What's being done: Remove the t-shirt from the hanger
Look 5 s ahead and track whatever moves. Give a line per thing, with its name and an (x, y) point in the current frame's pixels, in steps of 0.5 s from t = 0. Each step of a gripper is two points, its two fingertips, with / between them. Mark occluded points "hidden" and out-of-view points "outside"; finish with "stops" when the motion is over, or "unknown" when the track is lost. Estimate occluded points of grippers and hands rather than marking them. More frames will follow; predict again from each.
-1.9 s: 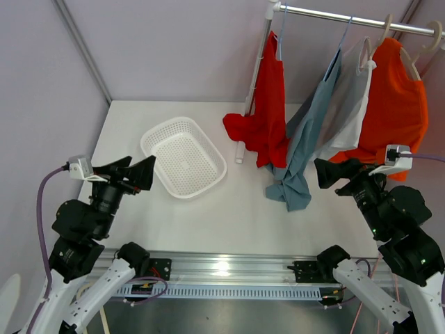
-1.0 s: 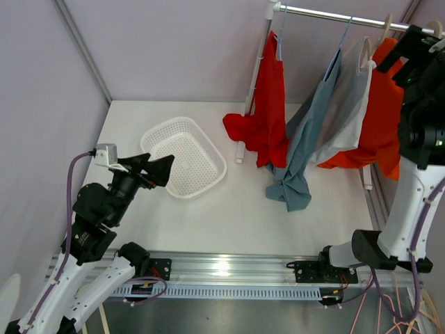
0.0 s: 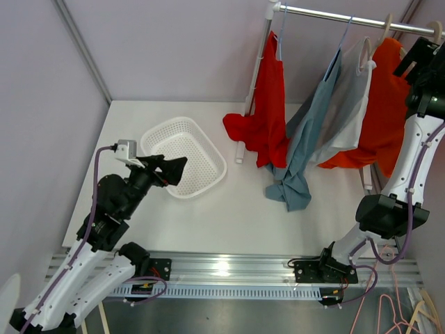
orange t-shirt: (387, 116) (385, 108) (385, 108) (385, 108) (385, 109) (383, 113) (388, 105) (364, 152) (343, 168) (334, 170) (331, 167)
beige hanger 1: (410, 64) (412, 60) (411, 60) (412, 60) (413, 60) (414, 63) (420, 53) (394, 109) (375, 118) (360, 119) (355, 118)
robot's left gripper: (165, 155)/(186, 157) (180, 151)/(201, 157) (182, 149)/(204, 156) (182, 149)/(204, 156) (179, 145)/(203, 153) (176, 144)/(199, 153) (171, 148)/(194, 156) (179, 152)/(201, 162) (239, 172)/(253, 202) (294, 198)/(307, 232) (314, 190)/(329, 214)
robot's right gripper: (407, 65)/(436, 77) (408, 65)/(433, 75) (409, 57)/(430, 64) (405, 49)/(427, 55) (414, 45)/(424, 48) (418, 46)/(418, 46) (428, 35)/(429, 35) (401, 87)/(401, 87) (377, 101)/(378, 102) (362, 103)/(362, 103) (360, 102)/(361, 102)

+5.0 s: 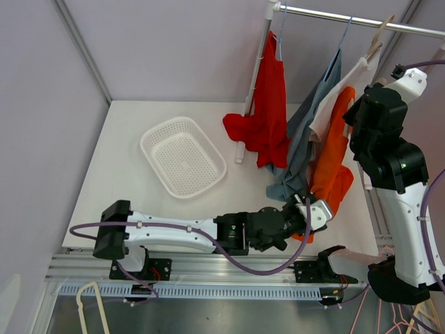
orange t-shirt: (331, 166) (333, 167) (324, 189) (327, 192) (323, 188) (315, 196) (297, 192) (233, 149) (199, 113) (174, 118) (180, 152)
white t-shirt: (339, 103) (341, 106) (342, 106) (342, 106) (345, 100) (344, 100) (343, 107) (340, 115) (338, 117) (336, 120) (336, 121)
grey-blue t-shirt: (302, 143) (302, 143) (302, 143) (302, 143) (302, 143) (303, 139) (302, 136) (300, 129) stops
beige hanger 1: (355, 118) (356, 120) (369, 129) (373, 130) (375, 153) (382, 163) (381, 143) (379, 124) (382, 110) (392, 96) (401, 77)
robot's left gripper: (317, 193)/(327, 210) (322, 208)/(322, 208) (292, 199)/(292, 199) (290, 226)/(290, 226) (307, 163)/(307, 163) (299, 184)/(299, 184) (278, 166)/(278, 166) (215, 61)/(215, 61) (171, 17)/(171, 17) (141, 25)/(141, 25) (171, 137)/(171, 137)
robot's right gripper: (360, 102)/(361, 102) (364, 103)/(365, 104) (383, 105)/(384, 105) (391, 92)/(392, 92) (380, 111)/(381, 111) (403, 125)/(404, 126) (401, 103)/(402, 104) (403, 89)/(403, 89) (408, 74)/(409, 74) (417, 57)/(418, 58) (422, 35)/(423, 35)

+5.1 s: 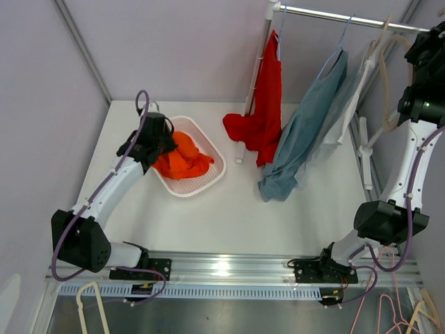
white t-shirt: (336, 121) (336, 121) (339, 117) (338, 119) (338, 119) (337, 120) (337, 120) (339, 118) (341, 117) (345, 114) (349, 129)
beige hanger 1: (402, 74) (399, 70) (397, 70) (395, 77) (401, 79) (396, 79) (403, 80) (410, 80) (404, 79) stops
beige hanger 2: (364, 69) (364, 69) (367, 68) (366, 69) (366, 69) (364, 69) (365, 69) (367, 69) (368, 67) (376, 62) (383, 77)
robot's left gripper: (172, 142)/(172, 142) (176, 162)/(176, 162) (167, 169)/(188, 160) (167, 161)/(188, 154) (166, 160)/(188, 153) (163, 161)/(185, 154) (163, 161)/(186, 155) (164, 162)/(186, 155) (164, 162)/(186, 156) (165, 163)/(187, 157) (185, 159)/(211, 165)
robot's right gripper: (423, 34)/(424, 34) (421, 31)/(422, 31) (413, 35)/(414, 35) (406, 46)/(407, 46) (398, 45)/(417, 52) (388, 26)/(414, 32) (360, 39)/(380, 45) (364, 38)/(380, 42) (375, 41)/(376, 41) (385, 34)/(385, 34) (396, 50)/(396, 50)

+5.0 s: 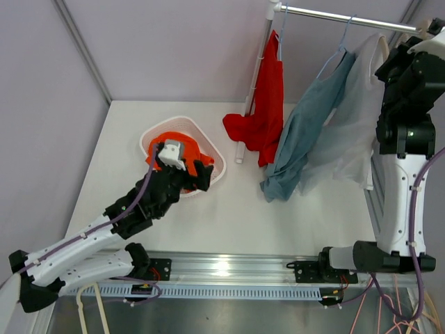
white t-shirt: (349, 127) (335, 146) (324, 158) (325, 159) (325, 157) (324, 156) (323, 156) (317, 163) (308, 175) (307, 172) (312, 155)
beige hanger 2: (385, 75) (361, 104) (343, 120) (341, 120) (341, 120) (341, 119) (340, 117) (338, 114) (342, 109) (343, 111) (345, 123)
robot's left gripper: (185, 159)/(211, 165) (234, 173)/(255, 202) (273, 185)/(290, 219) (306, 184)/(322, 217) (314, 180)/(318, 187) (306, 177)/(319, 197) (311, 190)/(311, 190) (298, 207)/(298, 207) (281, 228)/(281, 228) (289, 246)/(289, 246) (300, 187)/(300, 187)
robot's right gripper: (396, 50)/(396, 50) (372, 83)/(373, 83) (349, 95)/(349, 95) (343, 95)/(343, 96) (346, 95)/(346, 95) (344, 93)/(344, 93) (345, 90)/(345, 90) (352, 83)/(353, 83) (370, 76)/(370, 76) (374, 68)/(374, 68) (350, 76)/(351, 76)

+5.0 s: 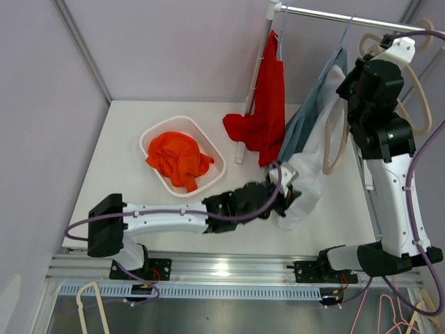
white t-shirt: (312, 154) (306, 166) (297, 174) (260, 172) (210, 138) (188, 112) (187, 135) (187, 144) stops
beige hanger 2: (344, 121) (357, 144) (364, 146) (362, 115) (364, 85) (362, 70) (359, 71) (360, 72) stops
robot's left gripper: (301, 194)/(301, 194) (302, 172)/(302, 172) (287, 189)/(287, 189) (249, 115)/(249, 115) (209, 43)/(209, 43) outside (167, 116)/(167, 116) (184, 162)/(184, 162) (173, 167)/(195, 161) (191, 133)/(217, 135) (225, 111)/(251, 124)
robot's right gripper: (352, 74)/(352, 75) (362, 94)/(362, 94) (373, 99)/(374, 99) (374, 72)/(375, 73) (379, 44)/(380, 44) (374, 32)/(375, 32) (371, 31)/(372, 31) (368, 44)/(368, 44) (371, 47)/(374, 48) (375, 46)/(386, 49) (352, 30)/(363, 33)

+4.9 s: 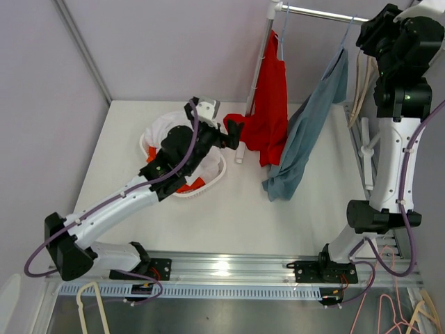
grey-blue t-shirt: (307, 127) (307, 127) (306, 128) (306, 129) (306, 129) (306, 129) (308, 123) (310, 122) (311, 137) (308, 142) (306, 141)
light blue wire hanger: (336, 60) (336, 60) (336, 60) (337, 61) (337, 61) (336, 60) (335, 55) (337, 52) (340, 69) (338, 73) (334, 76)
robot's left gripper: (216, 112)/(243, 123) (237, 107)/(262, 124) (238, 105)/(263, 124) (238, 107)/(263, 125) (239, 109)/(264, 127) (239, 110)/(264, 128) (238, 110)/(263, 127) (242, 113)/(268, 132) (274, 167)/(293, 199) (285, 183)/(301, 214) (301, 167)/(314, 185)
robot's right gripper: (364, 24)/(375, 28) (332, 44)/(341, 48) (321, 47)/(334, 52) (322, 48)/(336, 53) (335, 44)/(350, 50) (327, 54)/(337, 57) (335, 52)/(335, 52) (337, 44)/(337, 44) (341, 68)/(341, 68) (333, 75)/(333, 75) (332, 77)/(332, 77)

